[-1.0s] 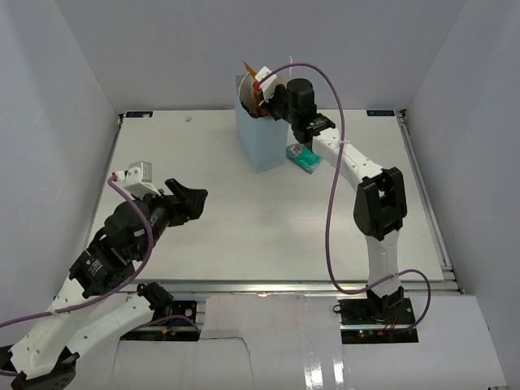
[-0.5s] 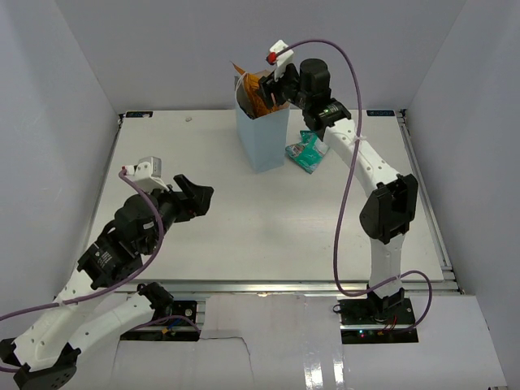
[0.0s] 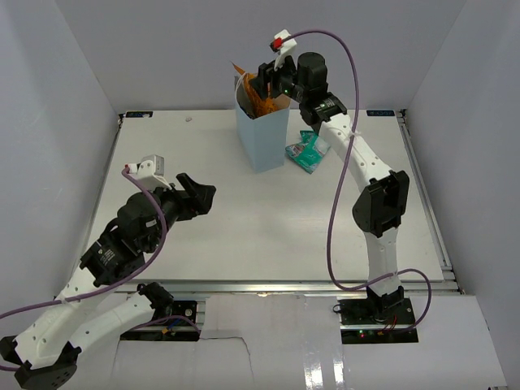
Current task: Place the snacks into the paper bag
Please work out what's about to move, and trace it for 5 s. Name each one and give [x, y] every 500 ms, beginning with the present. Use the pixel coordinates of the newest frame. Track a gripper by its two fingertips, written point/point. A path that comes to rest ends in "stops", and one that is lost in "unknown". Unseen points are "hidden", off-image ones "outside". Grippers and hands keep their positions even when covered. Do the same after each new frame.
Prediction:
teal snack packet: [310, 151] [310, 151] [310, 151] [310, 151] [310, 151] [310, 151] [310, 151] [316, 152] [328, 155] [315, 94] [271, 45]
robot's left gripper: [190, 191]/[214, 186] [190, 191]/[214, 186] [195, 192]/[218, 187] [195, 192]/[218, 188] [197, 190]/[221, 186] [210, 194]/[233, 189] [221, 198]/[243, 190] [225, 199]/[247, 190] [224, 197]/[245, 189] [218, 191]/[240, 187] [212, 193]/[234, 191]
robot's right gripper: [250, 81]/[263, 73] [259, 87]/[259, 87] [262, 103]/[262, 103] [258, 109]/[268, 98] [311, 75]/[332, 63] [334, 147]/[353, 155] [322, 137]/[337, 147] [319, 141]/[325, 146] [335, 144]/[337, 145] [357, 60]/[359, 59] [284, 31]/[287, 29]

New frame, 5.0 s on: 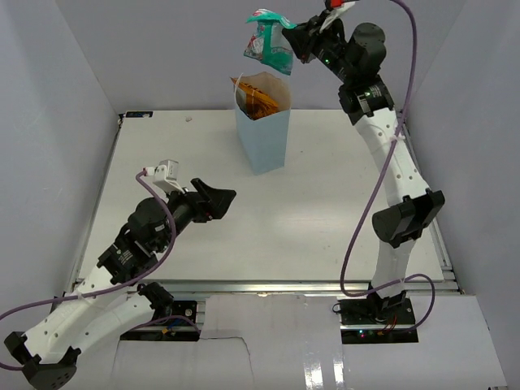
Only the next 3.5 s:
teal snack packet: [271, 42] [270, 72] [267, 92] [263, 97] [266, 101] [272, 104] stops
robot's right gripper: [286, 29]/[289, 27] [276, 69]/[278, 68] [268, 90]/[270, 89] [265, 100]/[266, 98] [262, 110]/[273, 97] [272, 92]/[294, 69] [330, 155]/[354, 144] [362, 174]/[392, 168]

